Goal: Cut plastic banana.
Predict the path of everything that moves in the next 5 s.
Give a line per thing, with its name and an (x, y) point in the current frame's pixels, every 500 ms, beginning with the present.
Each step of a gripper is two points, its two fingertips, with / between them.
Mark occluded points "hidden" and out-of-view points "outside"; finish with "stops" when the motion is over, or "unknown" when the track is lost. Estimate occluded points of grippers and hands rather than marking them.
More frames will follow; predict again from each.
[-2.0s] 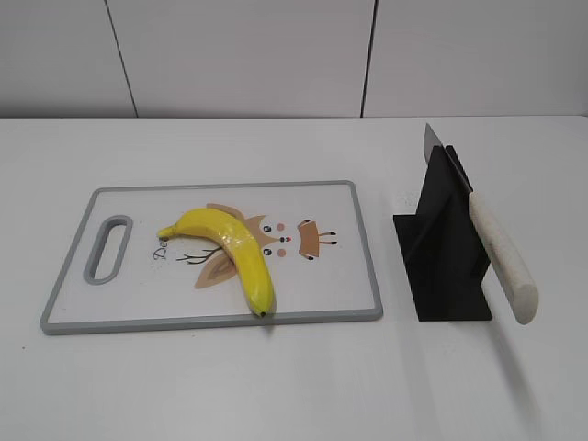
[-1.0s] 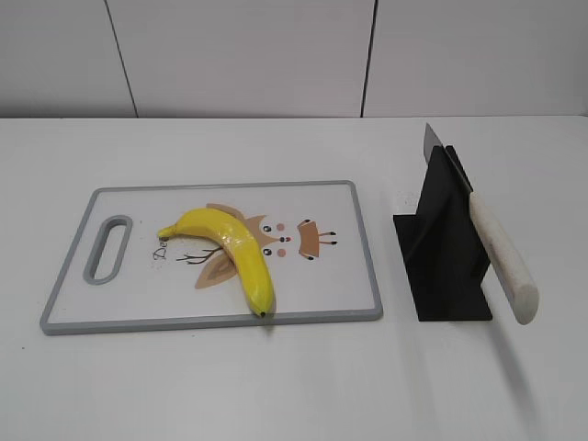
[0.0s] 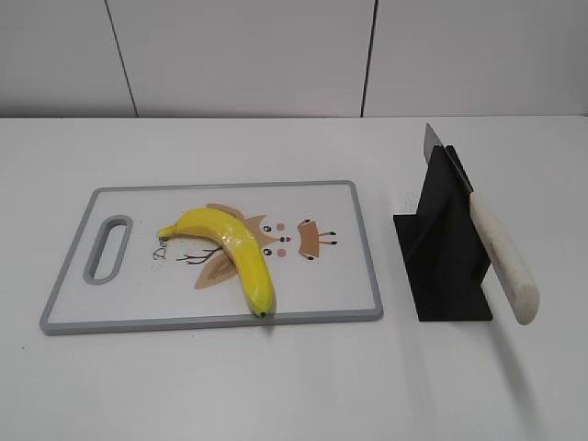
knife with white handle: (483, 225) (483, 225) (483, 225) (483, 225) (484, 226) (478, 200) (459, 139) (441, 79) (400, 59) (318, 129) (274, 133)
robot's left gripper: outside outside outside outside outside outside outside outside outside outside/(13, 111) (148, 109)/(143, 165)
robot's right gripper: outside outside (523, 247)/(586, 237) (480, 275)/(533, 271) (488, 290)/(508, 290) (496, 263)/(517, 264) (527, 212)/(547, 212) (508, 129)/(525, 126) (478, 89)/(487, 75) (410, 157)/(409, 143) (367, 126)/(364, 114)

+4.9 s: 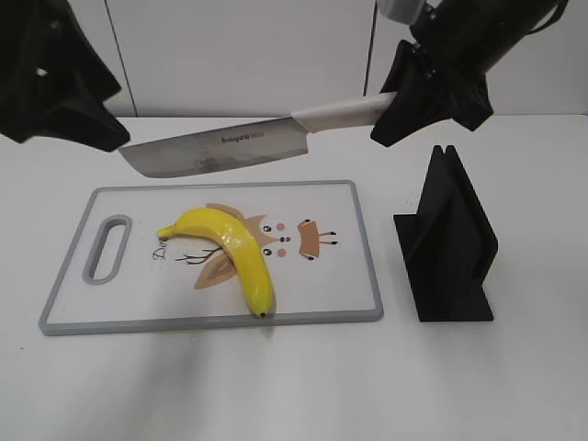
knife with white handle: (277, 136) (262, 123) (258, 135) (263, 154) (270, 165) (280, 159) (299, 124) (317, 89) (405, 67) (484, 93) (514, 130)
robot's left gripper: (134, 95)/(131, 154) (171, 117)/(171, 160) (169, 145)/(169, 147) (210, 239)/(210, 241) (216, 247)/(216, 248) (198, 172)/(198, 173) (195, 124)/(197, 176) (59, 41)/(101, 81) outside outside outside
robot's right gripper: (377, 134)/(374, 122) (354, 136)/(352, 125) (342, 139)/(341, 128) (356, 224)/(355, 215) (360, 235)/(359, 225) (366, 158)/(365, 146) (369, 145)/(368, 135) (396, 107)/(401, 99) (438, 81)/(452, 79) (517, 141)/(536, 144) (534, 193)/(553, 196)

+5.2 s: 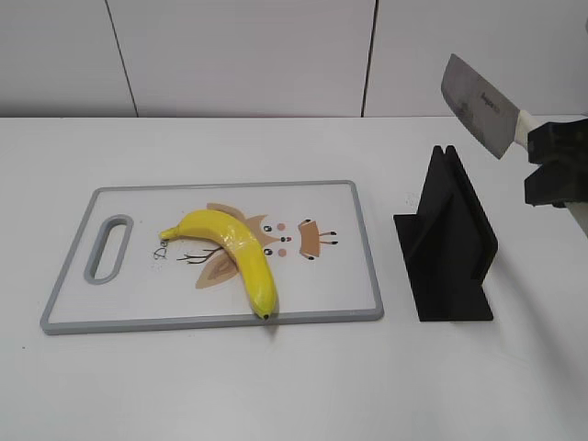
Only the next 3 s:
knife with white handle: (518, 138) (499, 183) (487, 203) (479, 217) stops
robot's right gripper: (536, 192)/(555, 195) (510, 227)/(529, 229) (484, 271)/(541, 276) (546, 242)/outside outside outside outside

